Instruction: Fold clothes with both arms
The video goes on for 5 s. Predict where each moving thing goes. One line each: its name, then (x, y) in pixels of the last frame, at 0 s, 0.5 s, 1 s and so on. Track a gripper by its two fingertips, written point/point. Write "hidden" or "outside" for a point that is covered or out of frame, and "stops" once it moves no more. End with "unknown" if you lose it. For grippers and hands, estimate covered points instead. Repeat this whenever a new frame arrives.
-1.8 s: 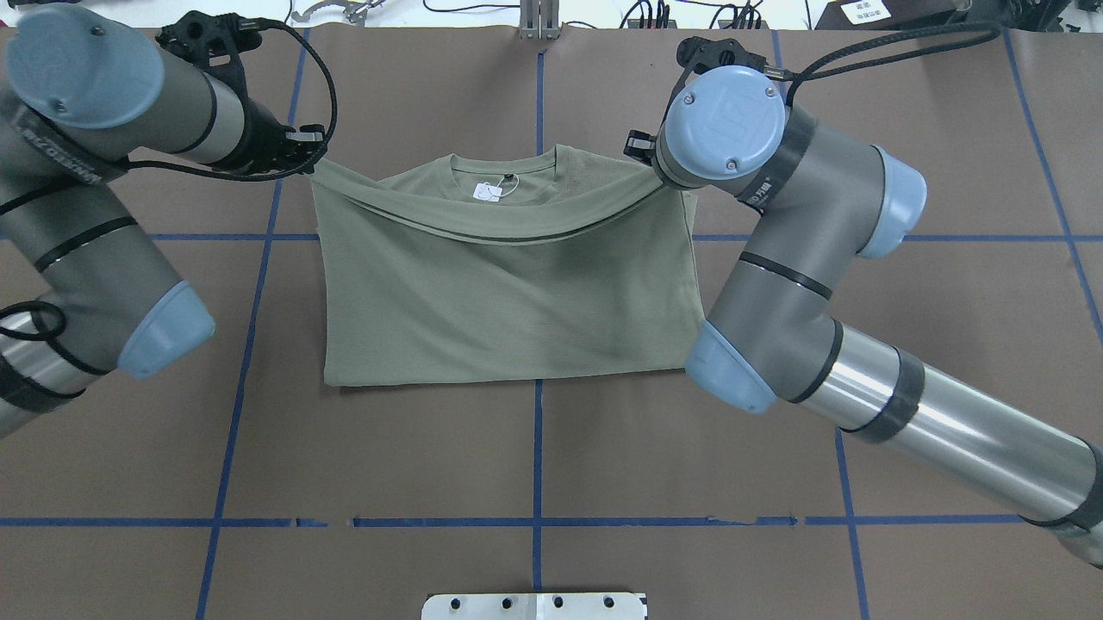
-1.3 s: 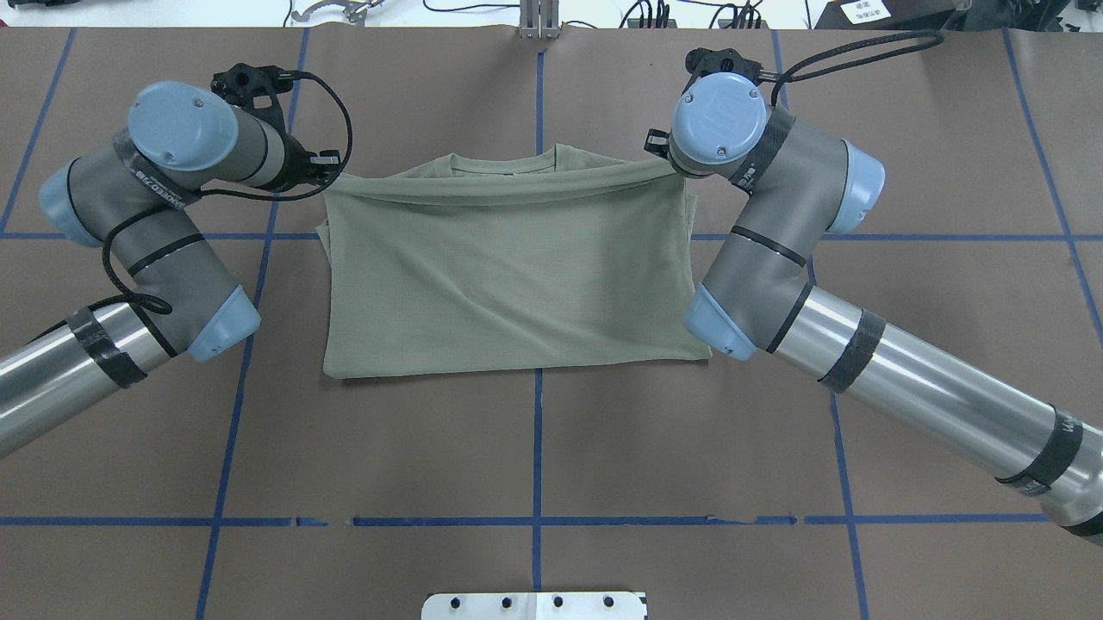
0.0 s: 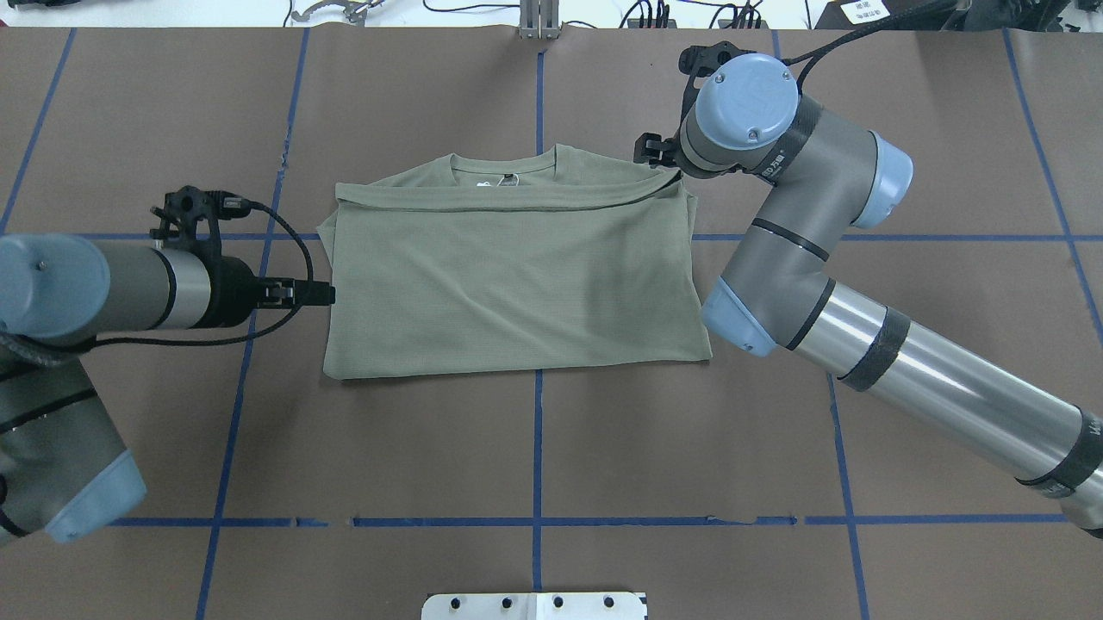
olive green T-shirt: (514, 270) (514, 270) (514, 270) (514, 270) (511, 263) (470, 247) (432, 222) (404, 206) (379, 195) stops
robot's left gripper: (277, 292)/(334, 294) (311, 354)/(348, 350) (325, 364)/(346, 362) (337, 364)/(338, 364) (315, 336)/(316, 336) (236, 205)/(237, 205) (253, 100)/(254, 101) (203, 55)/(210, 58) (197, 64)/(241, 85) (187, 69)/(243, 93) (188, 74)/(243, 98)
robot's right gripper: (655, 163)/(717, 169) (653, 162)/(715, 168) (653, 162)/(715, 168) (655, 164)/(717, 170) (656, 164)/(718, 170) (655, 165)/(718, 172) (653, 166)/(715, 172) (642, 170)/(704, 177) (548, 168)/(609, 179) (491, 188)/(546, 196) (514, 212)/(544, 216)

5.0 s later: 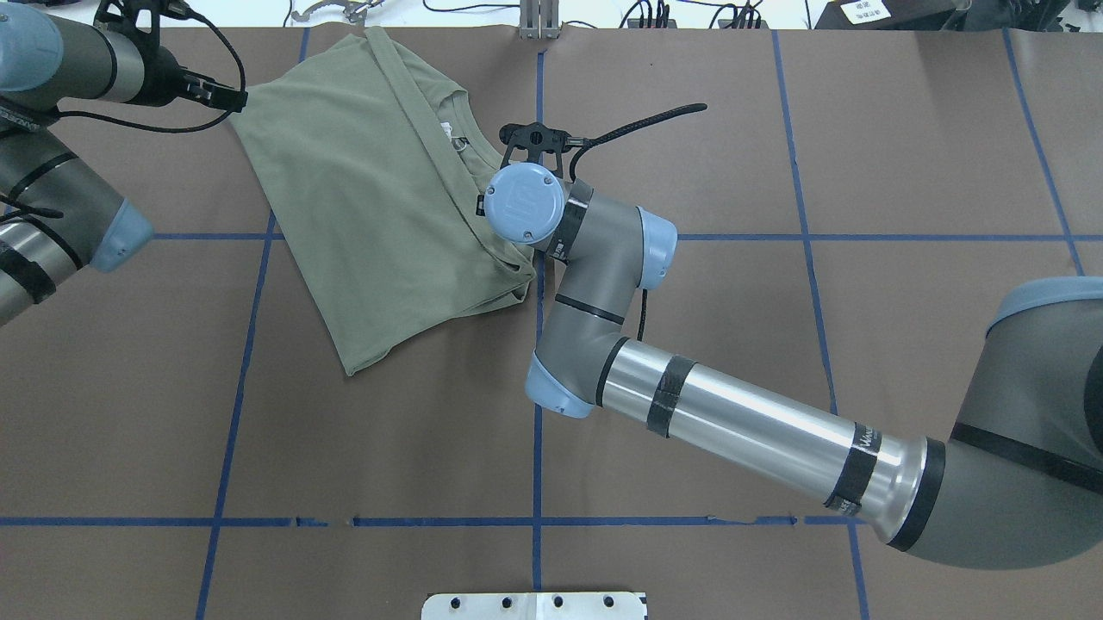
olive green T-shirt: (379, 195) (379, 195) (379, 195) (421, 232) (501, 307) (518, 337) stops
robot's left gripper: (188, 74)/(243, 98) (184, 80)/(239, 103) (184, 82)/(239, 105) (185, 82)/(241, 104) (187, 83)/(243, 104) (190, 83)/(246, 104) (191, 82)/(246, 104) (191, 83)/(247, 105) (194, 88)/(249, 110) stops
robot's right gripper: (514, 213)/(544, 217) (512, 225)/(537, 228) (520, 229)/(521, 229) (559, 272)/(561, 272) (625, 383)/(627, 384) (635, 438)/(636, 438) (610, 442)/(645, 443) (573, 421)/(641, 413) (577, 456)/(639, 431) (595, 467)/(625, 452) (595, 481)/(621, 468)

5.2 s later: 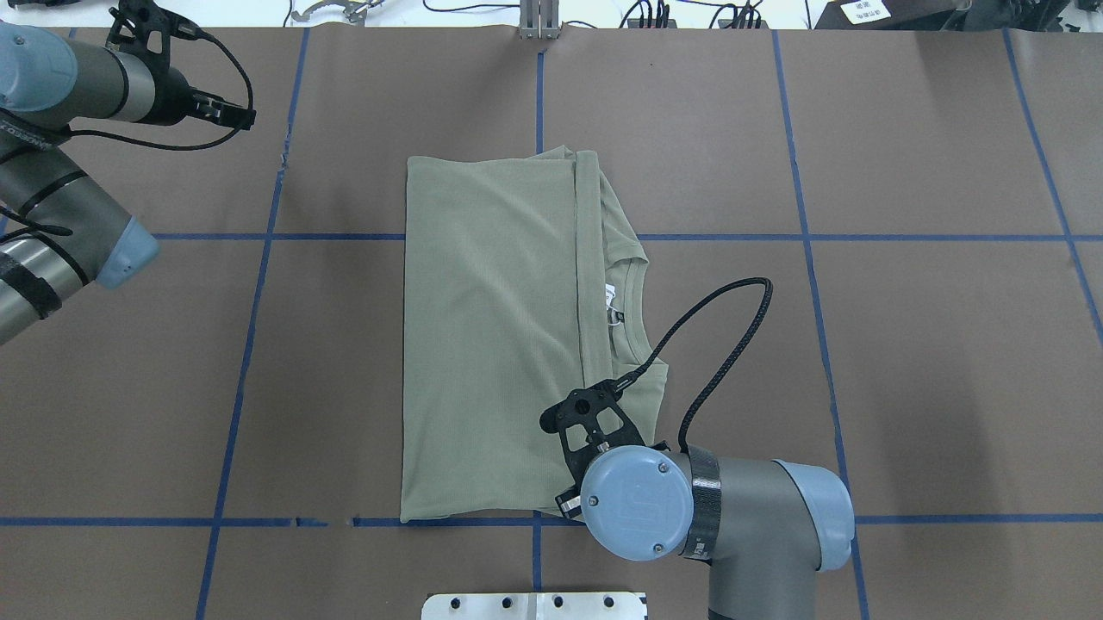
olive green T-shirt: (521, 339) (521, 339) (521, 339) (521, 339) (522, 339) (522, 339) (522, 339) (523, 339) (532, 338) (560, 332) (560, 332)
robot's left gripper: (197, 95)/(252, 116) (198, 95)/(253, 117) (202, 99)/(257, 120) (204, 100)/(258, 122) (207, 102)/(261, 124) (211, 105)/(264, 126) (215, 108)/(268, 129) (217, 114)/(271, 134) stops
robot's right gripper: (597, 482)/(623, 469) (611, 473)/(612, 473) (639, 463)/(640, 463) (656, 489)/(659, 488) (616, 490)/(666, 488) (575, 384)/(644, 374) (563, 331)/(626, 317) (593, 341)/(653, 324) (641, 324)/(699, 304) (697, 280)/(756, 257) (657, 253)/(716, 234)

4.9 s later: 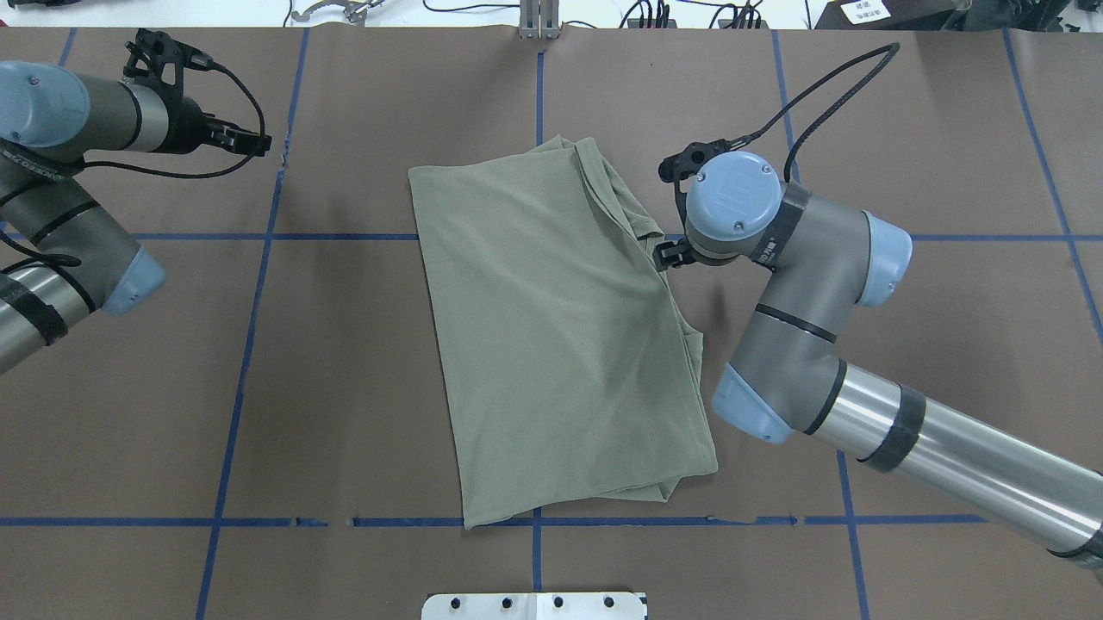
robot's left gripper: (216, 121)/(268, 142) (217, 121)/(269, 142) (216, 122)/(268, 143) (216, 122)/(268, 143) (217, 122)/(269, 143) (238, 132)/(289, 145) (272, 189)/(327, 188) (357, 320)/(415, 301) (421, 426)/(459, 407) (438, 484)/(473, 468) (446, 511)/(482, 495)
robot's right gripper: (676, 261)/(736, 242) (594, 227)/(653, 210) (602, 236)/(658, 214) (617, 232)/(670, 208) (676, 203)/(730, 177) (672, 189)/(728, 166) (626, 214)/(688, 205) (617, 271)/(679, 281) (628, 300)/(688, 313) stops

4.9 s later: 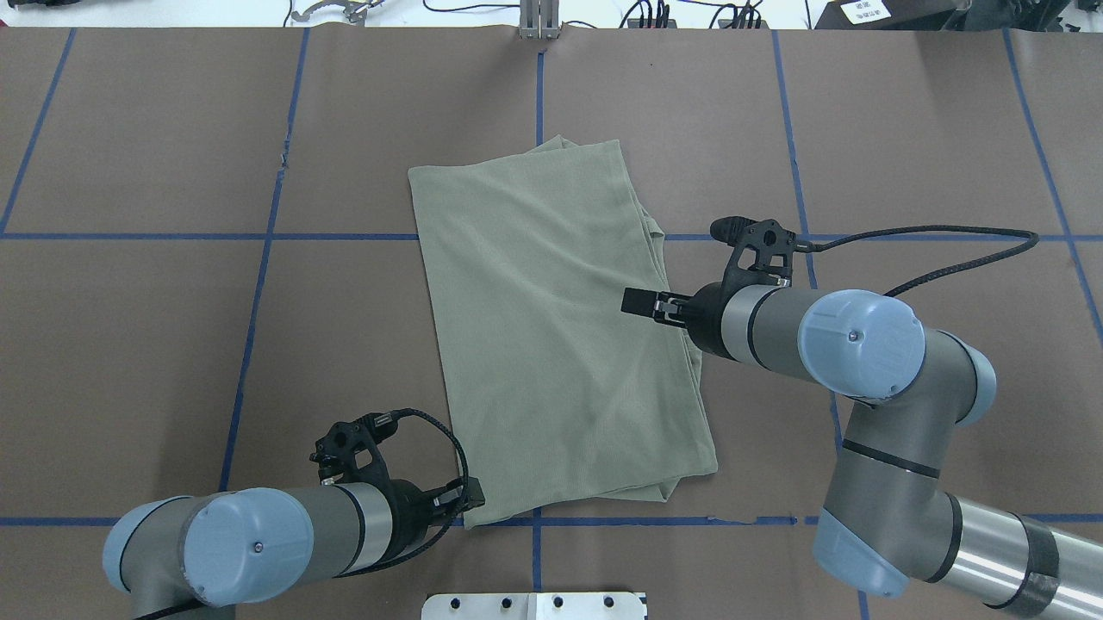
robot's left gripper: (445, 510)/(481, 494) (451, 510)/(486, 494) (451, 516)/(486, 500) (458, 518)/(493, 503) (458, 518)/(493, 503) (462, 518)/(497, 503) (462, 520)/(496, 505) (466, 520)/(497, 506) (484, 512)/(486, 511) (484, 497)/(486, 496) (484, 493)/(486, 492)
robot's right gripper: (628, 302)/(688, 314) (627, 302)/(687, 315) (627, 302)/(687, 315) (628, 302)/(688, 315) (628, 302)/(688, 315) (628, 302)/(688, 315) (628, 302)/(688, 315) (629, 303)/(688, 315) (629, 302)/(689, 315) (626, 339)/(685, 367) (617, 434)/(676, 463)

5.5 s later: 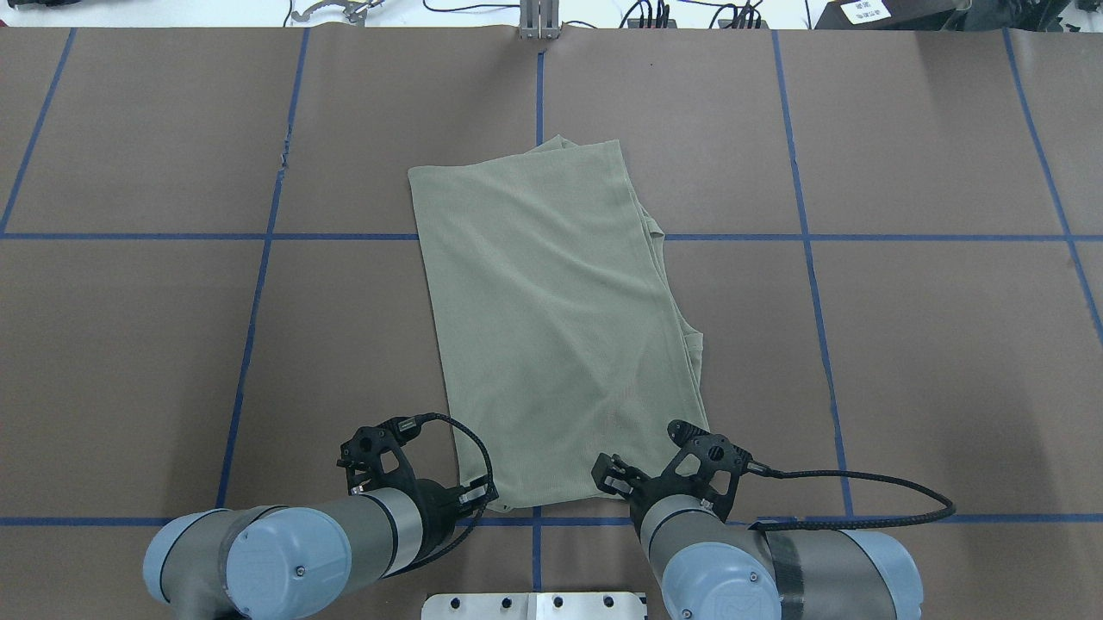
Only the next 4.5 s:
olive green T-shirt: (560, 329) (560, 329) (560, 329) (560, 329) (560, 329) (560, 329) (558, 325) (553, 312) (548, 355) (545, 384)
robot's left gripper: (484, 492)/(486, 491) (484, 492)/(486, 491) (484, 492)/(486, 491) (484, 494)/(486, 493) (484, 496)/(486, 495) (485, 496)/(487, 495) (486, 494)/(489, 493) (472, 443)/(475, 443) (432, 444)/(435, 443) (445, 421)/(448, 420)
robot's right gripper: (614, 462)/(670, 488) (617, 447)/(672, 473) (613, 450)/(666, 474) (611, 454)/(654, 474) (611, 454)/(649, 472) (619, 458)/(623, 460) (623, 447)/(628, 450) (618, 435)/(623, 437) (632, 467)/(638, 471) (621, 444)/(628, 447)

